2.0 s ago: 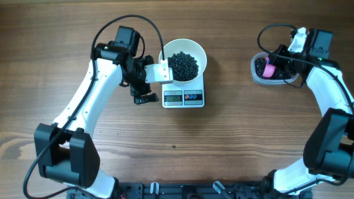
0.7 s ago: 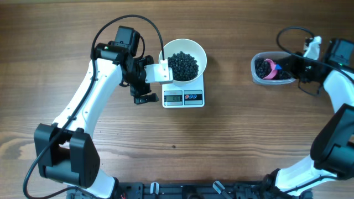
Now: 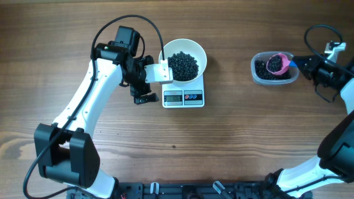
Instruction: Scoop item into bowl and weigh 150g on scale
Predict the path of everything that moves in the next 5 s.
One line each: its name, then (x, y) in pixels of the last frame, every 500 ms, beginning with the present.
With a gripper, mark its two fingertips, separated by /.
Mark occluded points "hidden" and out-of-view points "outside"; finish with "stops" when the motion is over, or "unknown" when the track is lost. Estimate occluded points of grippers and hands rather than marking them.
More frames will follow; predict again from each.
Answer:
pink scoop with blue handle: (284, 64) (281, 61) (261, 55) (224, 49) (198, 45) (190, 43) (187, 42) (201, 29) (222, 22) (236, 27) (235, 25)
robot's right gripper: (294, 59)/(294, 59) (293, 57)/(293, 57) (272, 51)/(272, 51) (228, 38)/(228, 38) (199, 43)/(200, 43) (195, 39)/(196, 38) (188, 45)/(189, 44) (190, 42)/(190, 42) (235, 19)/(235, 19) (235, 26)/(235, 25) (235, 21)/(236, 21)

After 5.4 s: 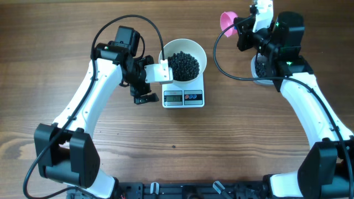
pink scoop with blue handle: (234, 24) (233, 25) (233, 25) (232, 25) (232, 25) (219, 29) (205, 34) (205, 26) (243, 10) (270, 20) (277, 47)
robot's right gripper: (235, 20)/(236, 20) (235, 21)/(236, 21) (235, 21)/(235, 21) (235, 21)/(235, 21) (234, 21)/(235, 21) (228, 21)/(228, 21) (204, 34)/(204, 33) (205, 25)/(205, 24) (250, 4)/(250, 4) (294, 36)/(294, 37) (286, 58)/(286, 58)

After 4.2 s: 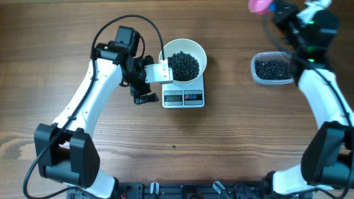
pink scoop with blue handle: (266, 4) (273, 31) (280, 57) (279, 62) (278, 64) (280, 69) (281, 71) (281, 69) stops
robot's right gripper: (283, 2)/(283, 2) (287, 51)/(287, 51) (290, 60)/(290, 61) (287, 56)/(287, 57) (286, 50)/(286, 63) (292, 53)/(292, 79) (295, 45)/(295, 72) (291, 55)/(291, 82) (297, 70)/(298, 97) (302, 69)/(303, 96) (302, 69)/(303, 96)

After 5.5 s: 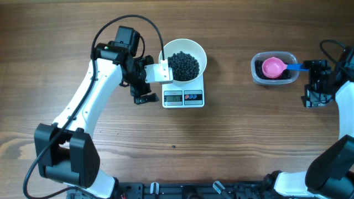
robot's right gripper: (302, 69)/(303, 96) (302, 69)/(303, 96) (302, 69)/(303, 96) (302, 69)/(303, 96) (302, 69)/(303, 96) (302, 69)/(303, 96) (302, 67)/(303, 95) (323, 49)/(324, 79) (305, 58)/(342, 62) (292, 98)/(327, 97) (274, 94)/(303, 97)

